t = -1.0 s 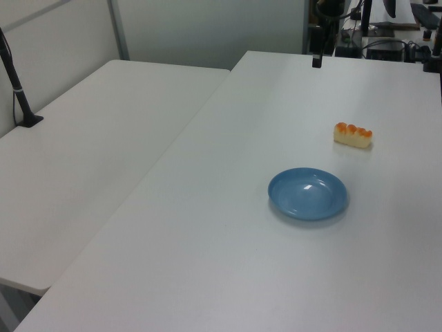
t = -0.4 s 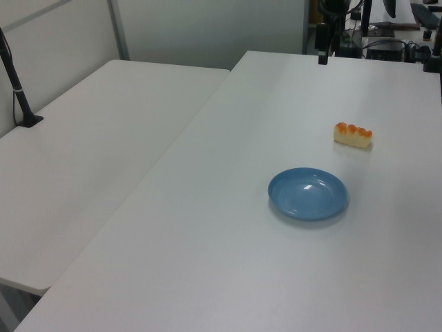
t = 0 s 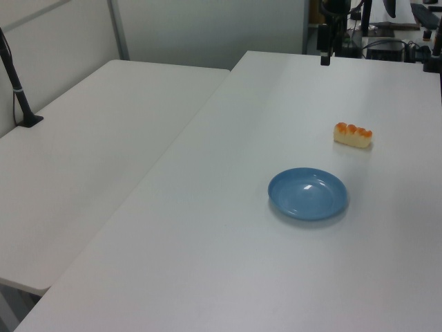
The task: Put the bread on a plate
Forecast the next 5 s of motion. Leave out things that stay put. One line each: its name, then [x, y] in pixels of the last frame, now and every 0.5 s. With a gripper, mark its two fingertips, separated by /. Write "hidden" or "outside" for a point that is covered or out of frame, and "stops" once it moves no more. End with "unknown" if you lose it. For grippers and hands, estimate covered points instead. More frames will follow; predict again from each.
bread loaf with orange top: [353, 136] [353, 136] [353, 136] [353, 136] [353, 136] [353, 136] [353, 136] [352, 135] [344, 115] [322, 114] [311, 135]
gripper: [337, 53]/[326, 66] [339, 54]/[328, 67] [350, 71]/[338, 84] [350, 95]/[339, 110] [357, 109]/[346, 125] [361, 122]/[351, 137] [359, 129]/[350, 145] [354, 138]/[351, 144] [347, 123]/[345, 126] [323, 119]/[320, 123] [311, 141]/[309, 146]

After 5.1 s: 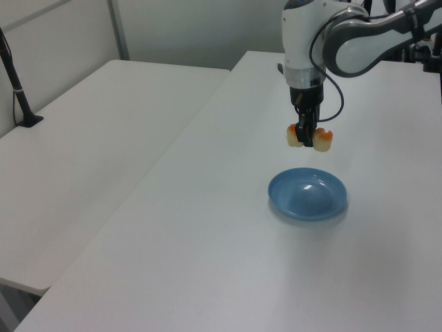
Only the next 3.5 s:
bread loaf with orange top: [309, 138] [309, 146] [307, 164] [304, 181] [303, 185] stops
gripper: [311, 143]/[309, 148] [310, 150]/[308, 155] [310, 167]/[308, 174] [306, 180]/[300, 197] [302, 170]/[294, 193] [307, 112]/[295, 130] [321, 68]/[310, 84] [323, 65]/[311, 80]

